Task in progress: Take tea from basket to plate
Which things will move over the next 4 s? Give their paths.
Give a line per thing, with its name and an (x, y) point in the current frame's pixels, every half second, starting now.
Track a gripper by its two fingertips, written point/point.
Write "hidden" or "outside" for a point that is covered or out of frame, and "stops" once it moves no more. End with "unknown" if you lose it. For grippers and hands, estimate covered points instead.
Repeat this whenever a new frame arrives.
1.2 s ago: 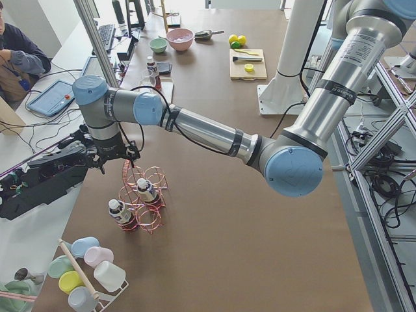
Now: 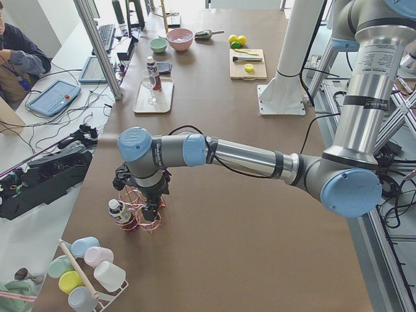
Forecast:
robot's left gripper: (157, 218)/(166, 195) (169, 223)/(171, 199) (175, 230)/(176, 206) (175, 231)/(177, 207) (176, 230)/(177, 207) (175, 229)/(177, 206) stops

